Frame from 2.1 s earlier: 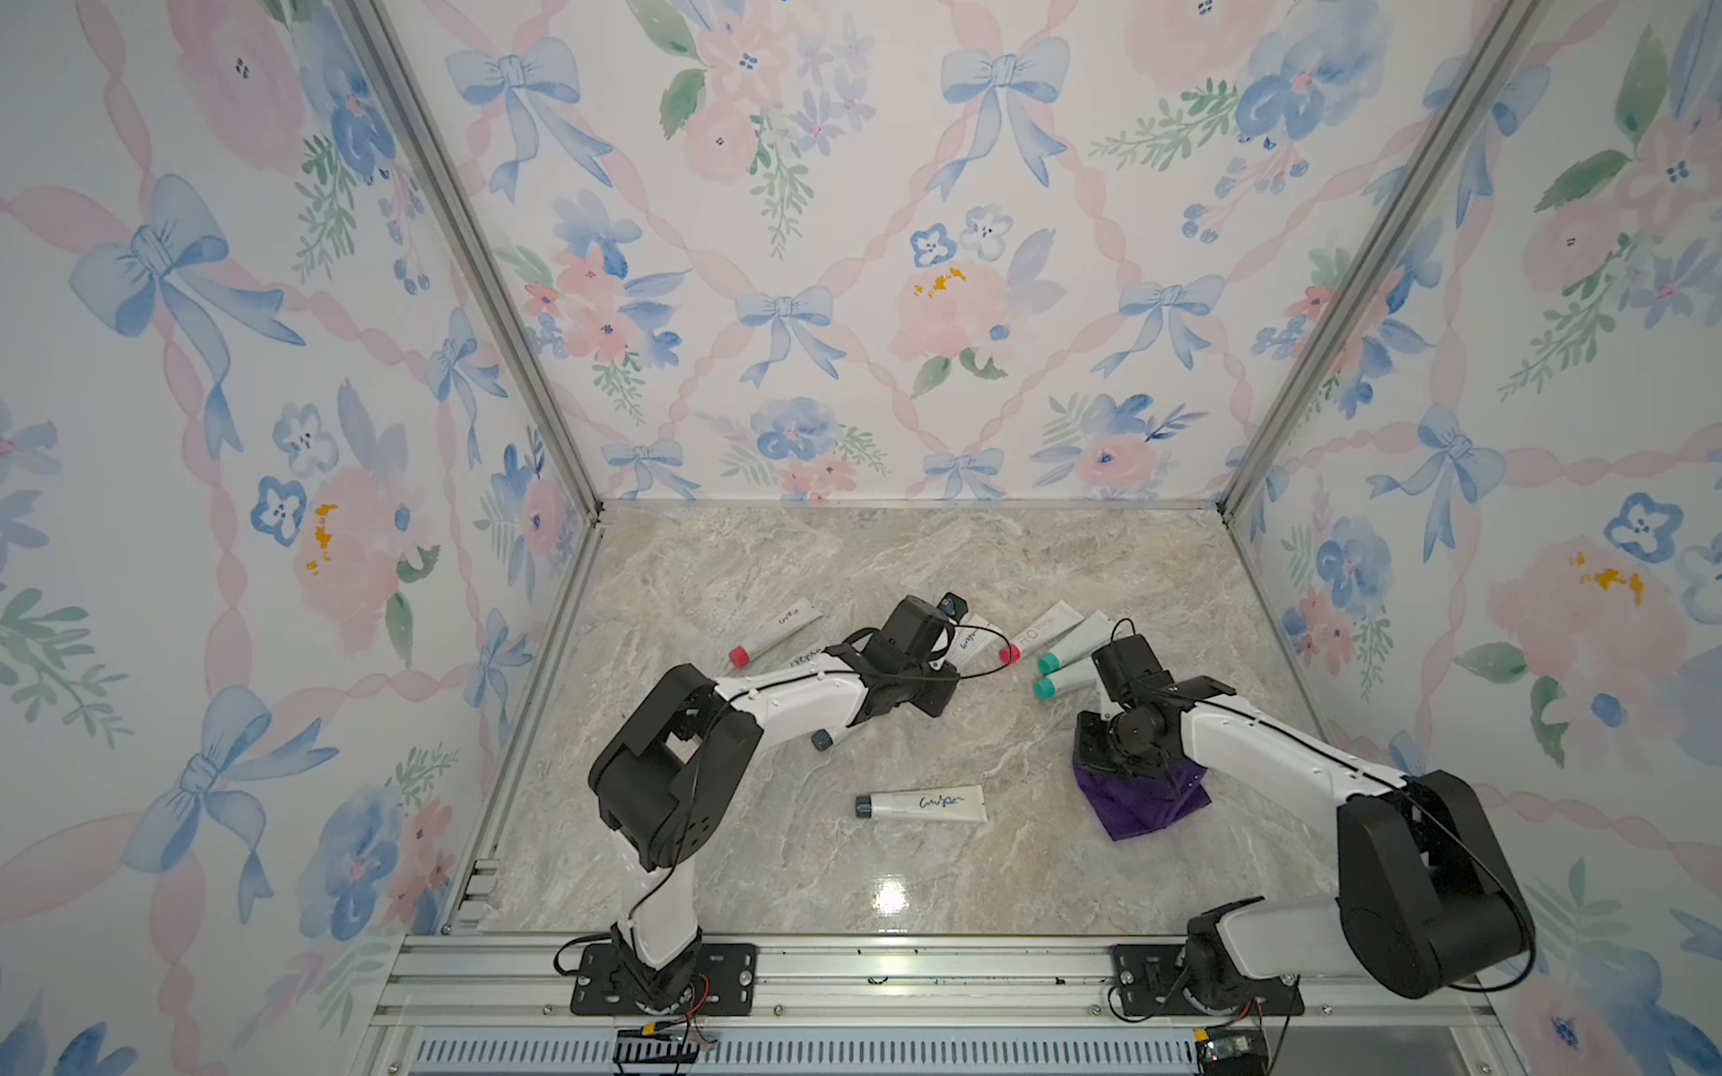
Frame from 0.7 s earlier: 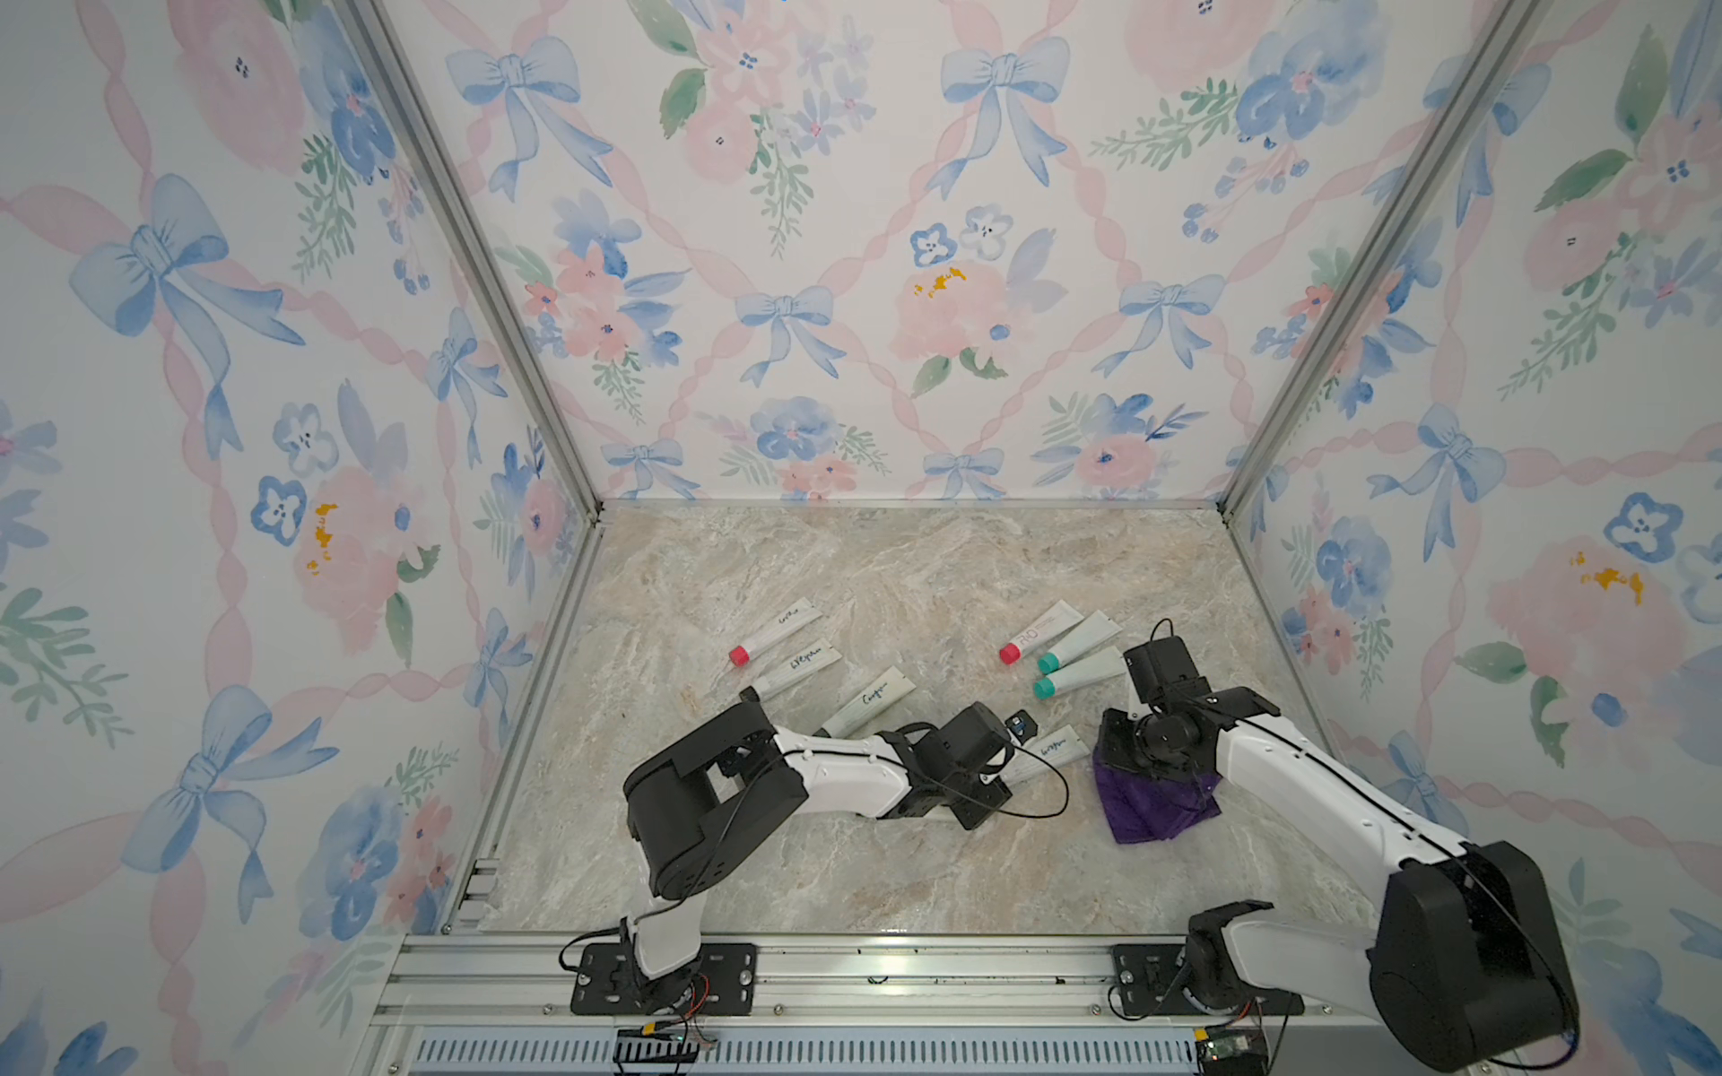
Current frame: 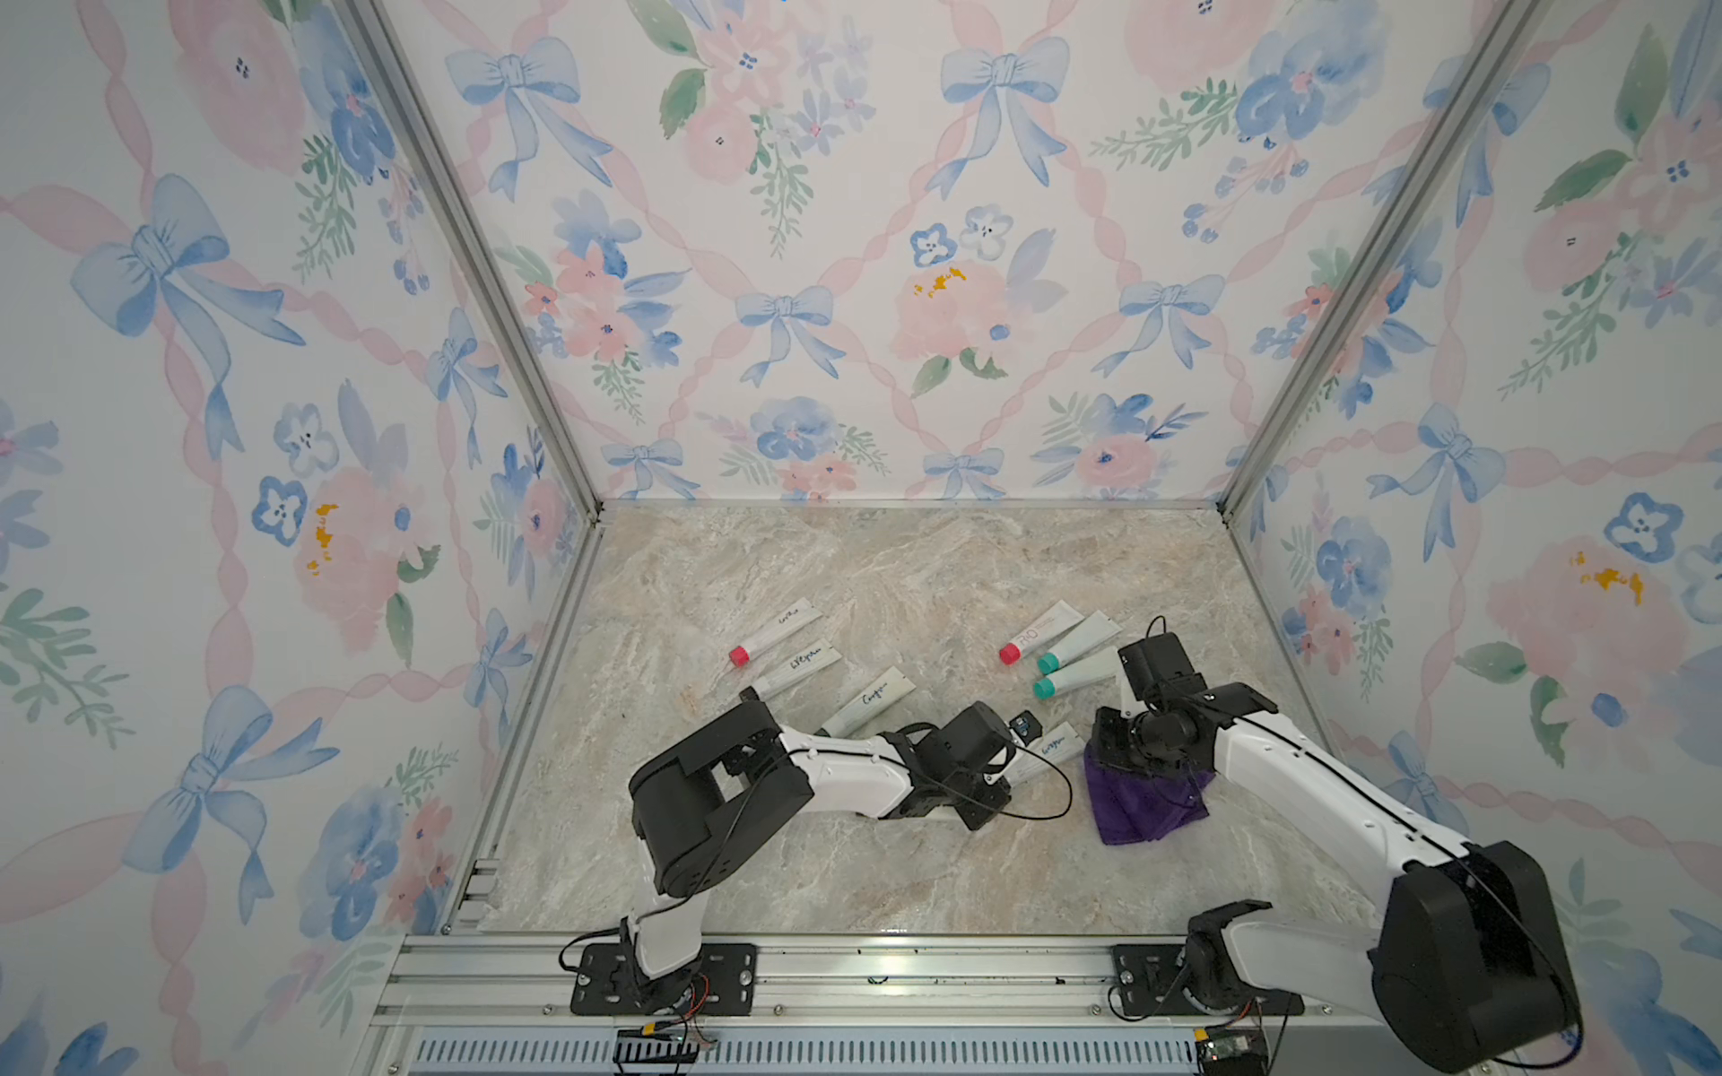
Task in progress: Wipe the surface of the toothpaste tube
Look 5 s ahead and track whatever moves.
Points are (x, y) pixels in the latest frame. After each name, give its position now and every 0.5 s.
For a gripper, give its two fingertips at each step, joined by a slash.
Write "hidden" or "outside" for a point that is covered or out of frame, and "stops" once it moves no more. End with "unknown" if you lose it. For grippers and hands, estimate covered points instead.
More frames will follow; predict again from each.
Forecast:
purple cloth: (1149, 791) (1116, 785) (1121, 771) (1137, 762) (1118, 768) (1131, 764) (1109, 775) (1131, 766) (1112, 778) stops
robot's right gripper: (1095, 753)/(1106, 756) (1055, 754)/(1065, 757) (1072, 738)/(1083, 741) (1072, 737)/(1083, 740) (1048, 744)/(1058, 746) (1080, 737)/(1091, 740) (1047, 748)/(1058, 750) (1076, 740)/(1087, 743) (1050, 754)/(1062, 756) (1071, 746)/(1083, 749) (1053, 749)/(1065, 751)

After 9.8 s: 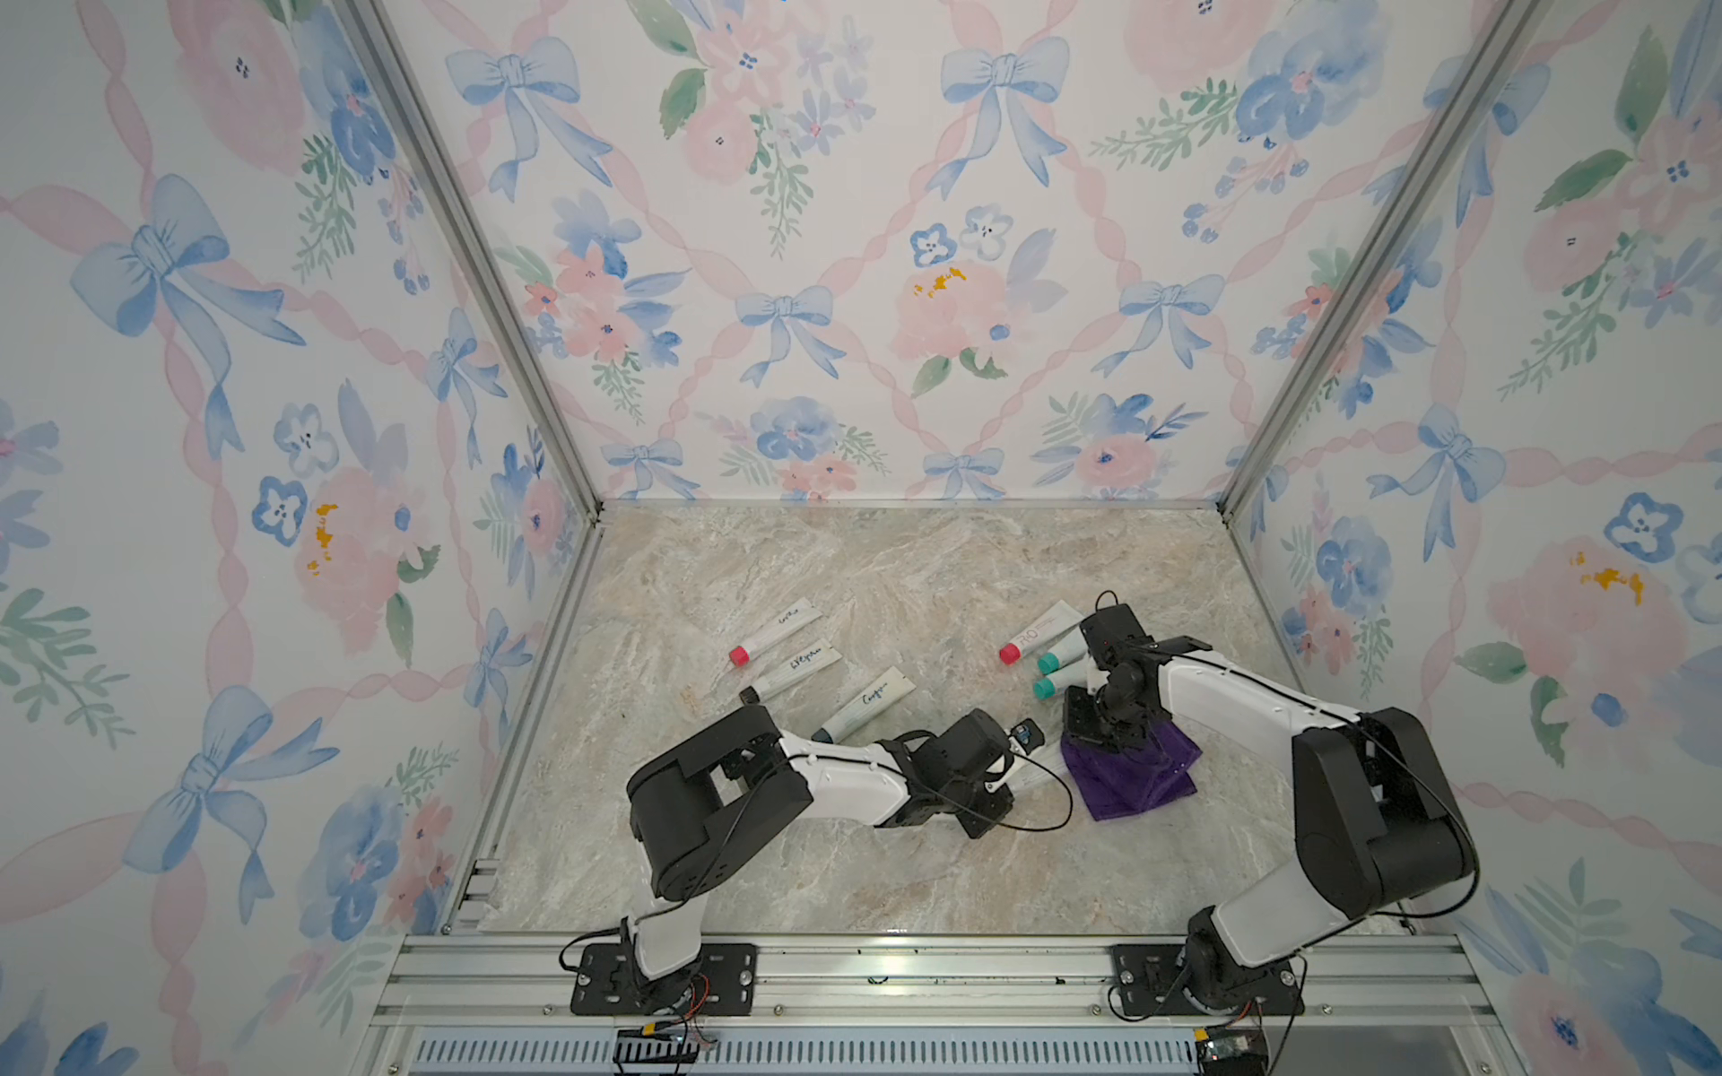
white toothpaste tube with black cap: (1041, 761) (1041, 761) (1041, 761) (1041, 761) (1041, 761) (1041, 761) (1041, 761) (1041, 761) (1040, 761) (1039, 761) (1013, 734)

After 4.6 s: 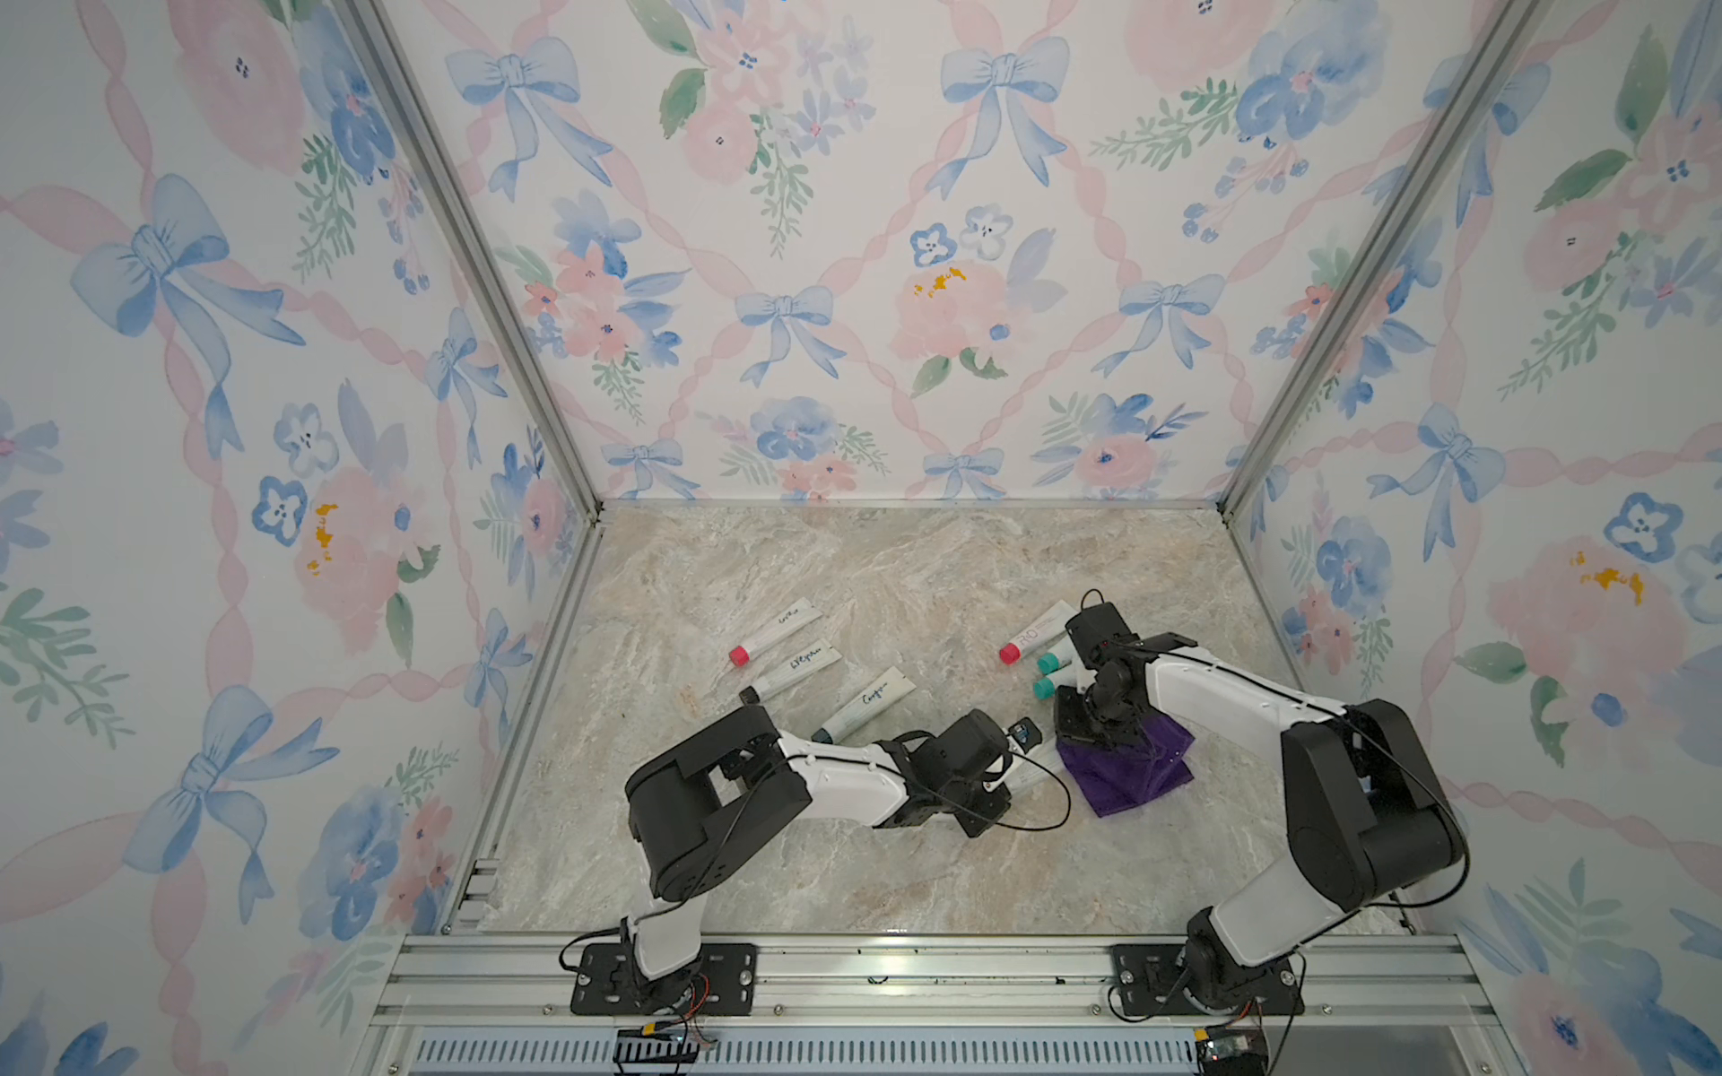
white toothpaste tube with black cap: (1039, 761) (1007, 728) (976, 694) (977, 643) (1009, 621) (994, 639) stops
white toothpaste tube with dark blue cap: (923, 804) (923, 804) (923, 804) (923, 804) (923, 804) (923, 804) (923, 804) (923, 804) (939, 804) (957, 803) (970, 802)
robot's left gripper: (997, 785)/(1007, 799) (989, 780)/(999, 793) (929, 732)/(940, 742) (947, 675)/(959, 682) (984, 644)/(996, 652) (928, 637)/(968, 657) (862, 743)/(909, 761) (853, 797)/(901, 816) (860, 819)/(902, 838) (903, 833)/(942, 856) (888, 814)/(929, 837)
robot's right gripper: (1061, 739)/(1072, 741) (1075, 749)/(1087, 752) (1106, 743)/(1118, 746) (1097, 744)/(1109, 748) (1086, 750)/(1098, 753) stops

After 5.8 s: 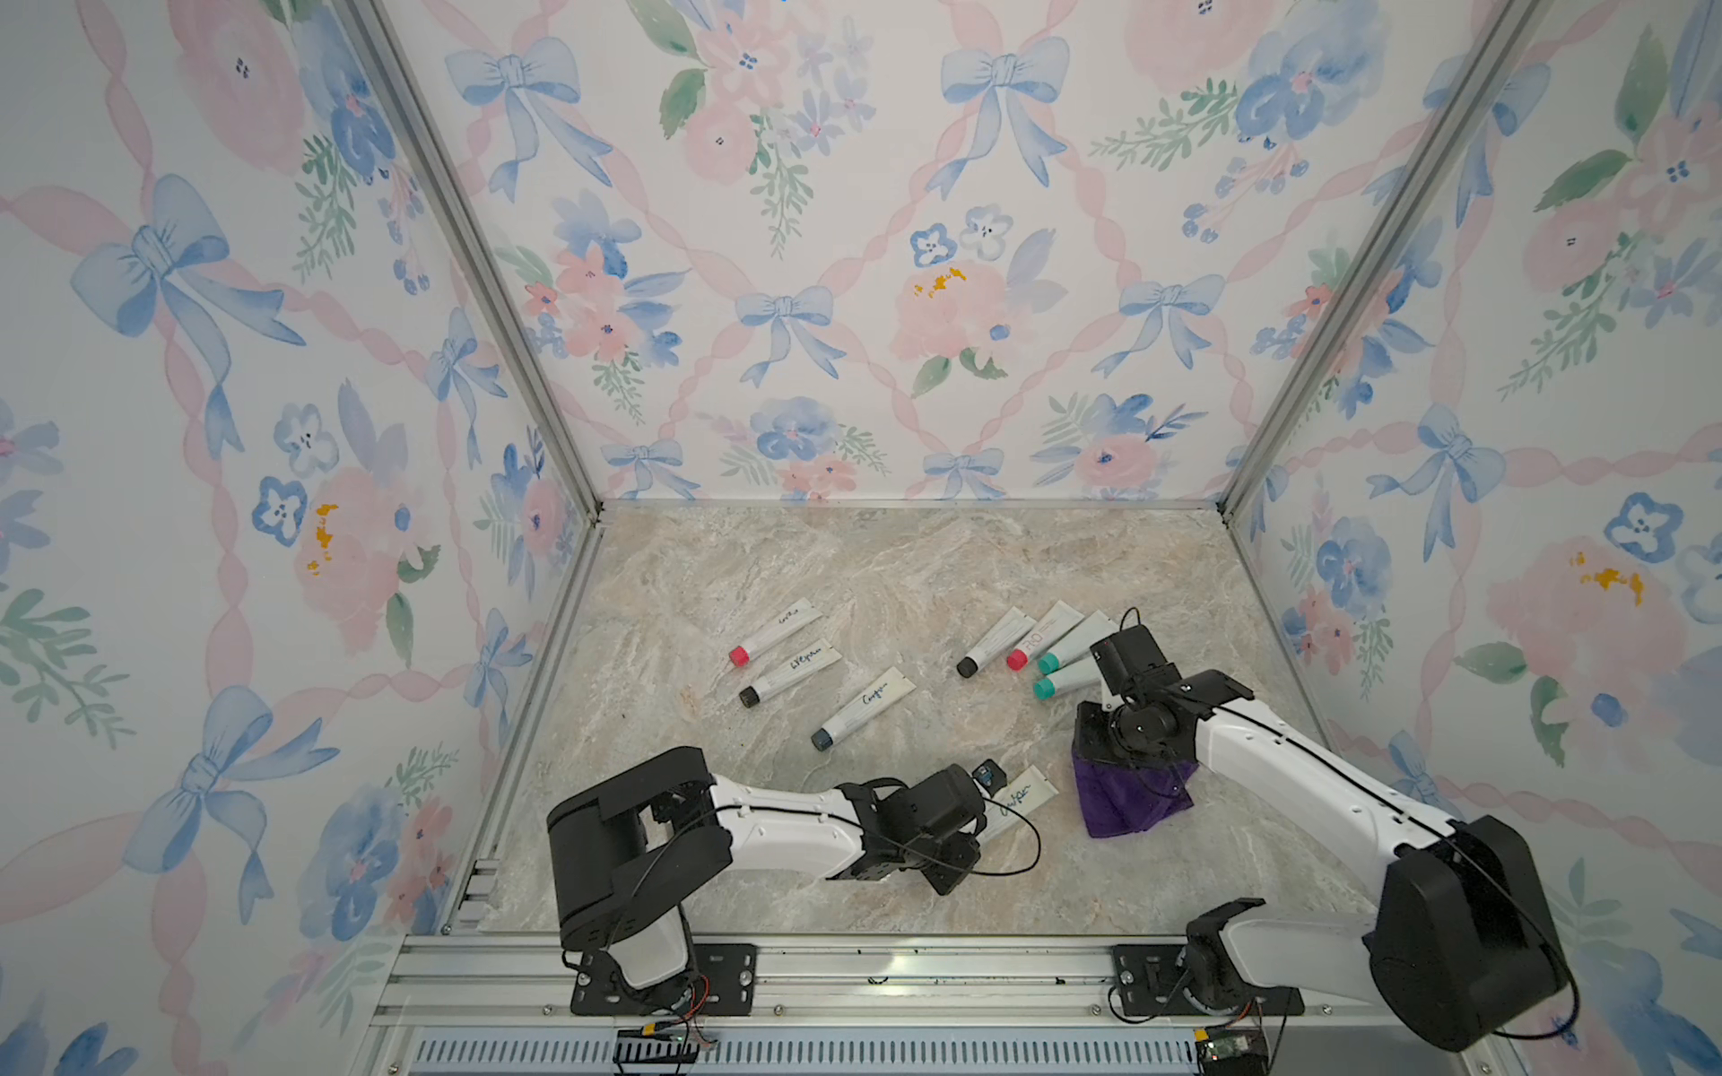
purple cloth: (1133, 783) (1111, 802) (1106, 804) (1100, 804) (1103, 800) (1105, 794) (1086, 790) stops
robot's left gripper: (961, 840)/(974, 855) (995, 829)/(1009, 851) (993, 820)/(1003, 835) (990, 816)/(1000, 831) (982, 807)/(993, 821) stops
robot's right gripper: (1082, 746)/(1094, 749) (1058, 770)/(1069, 773) (1050, 777)/(1060, 780) (1042, 784)/(1053, 787) (1039, 775)/(1051, 777) (1049, 767)/(1061, 769) (1027, 767)/(1038, 769) (1034, 759)/(1045, 762) (1025, 761)/(1036, 764) (1045, 748)/(1056, 750) (1020, 764)/(1030, 766)

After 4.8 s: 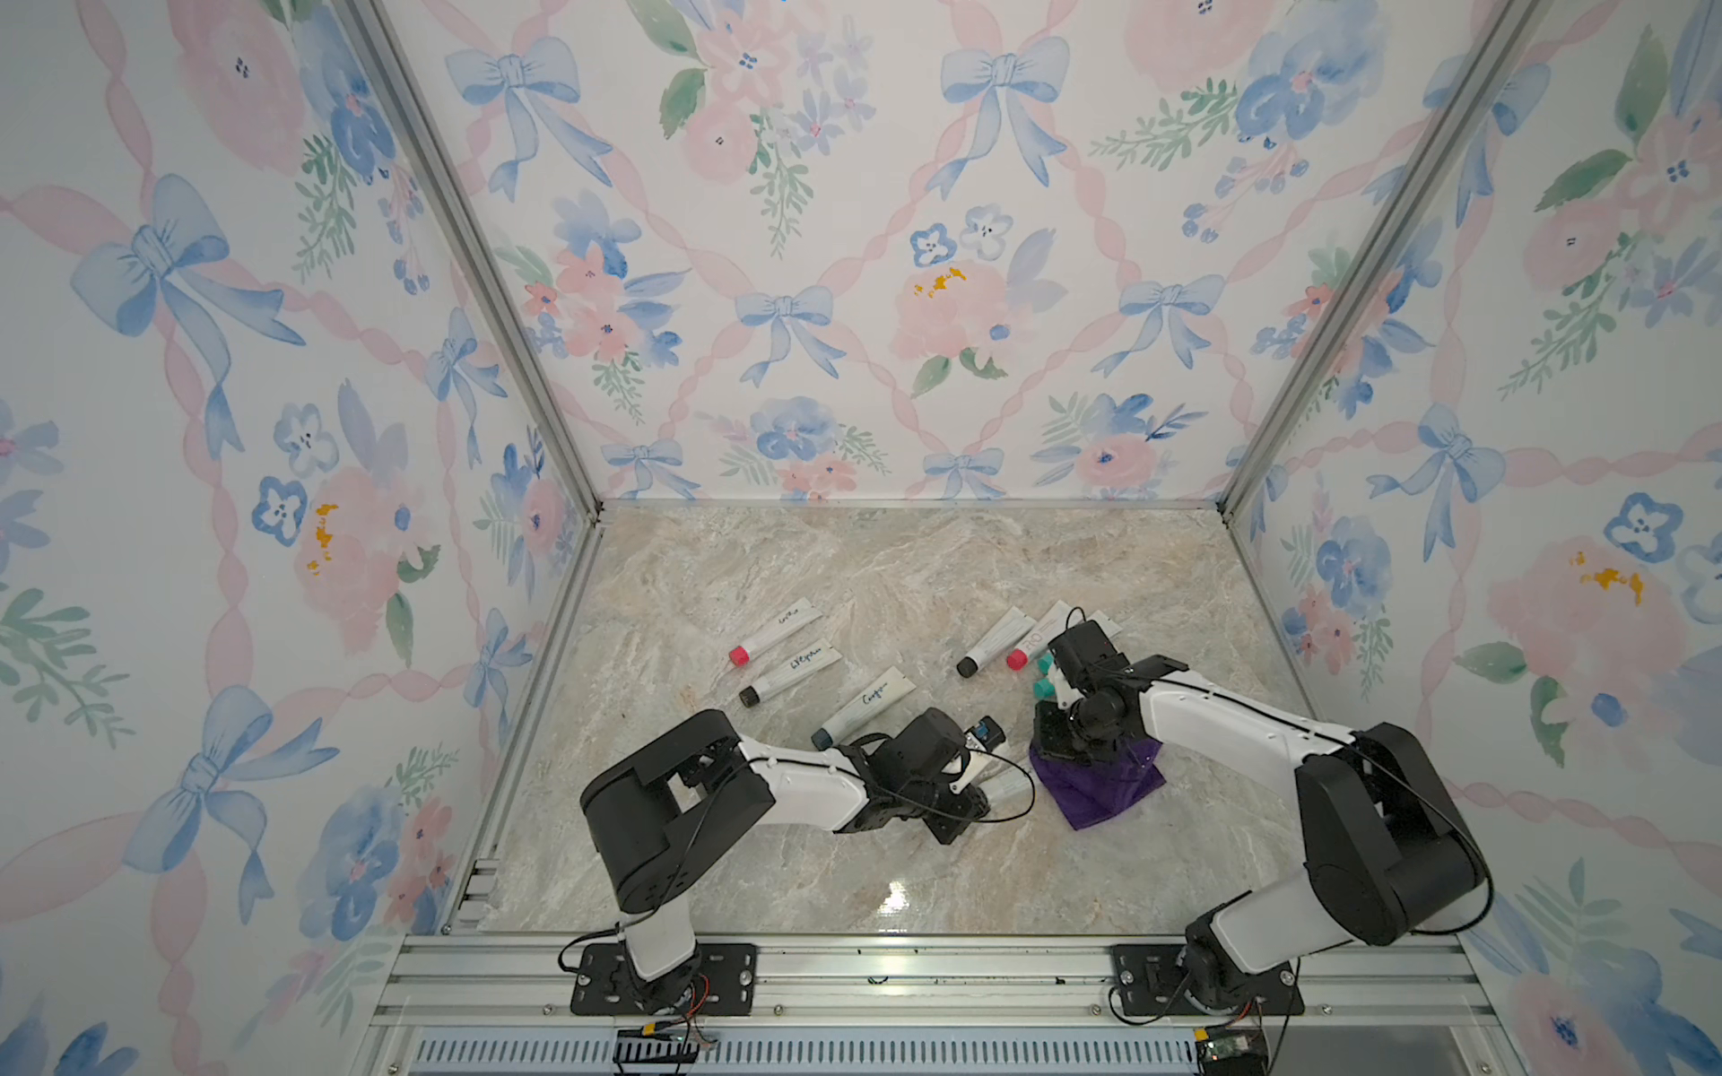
robot's right gripper: (1036, 753)/(1046, 755) (1029, 764)/(1040, 766) (1038, 760)/(1049, 761) (1028, 773)/(1039, 774) (1043, 760)/(1055, 761) (1025, 764)/(1036, 765) (1047, 753)/(1058, 754) (1032, 759)/(1044, 760) (1066, 743)/(1077, 745) (1031, 756)/(1043, 757) (1068, 744)/(1080, 746)

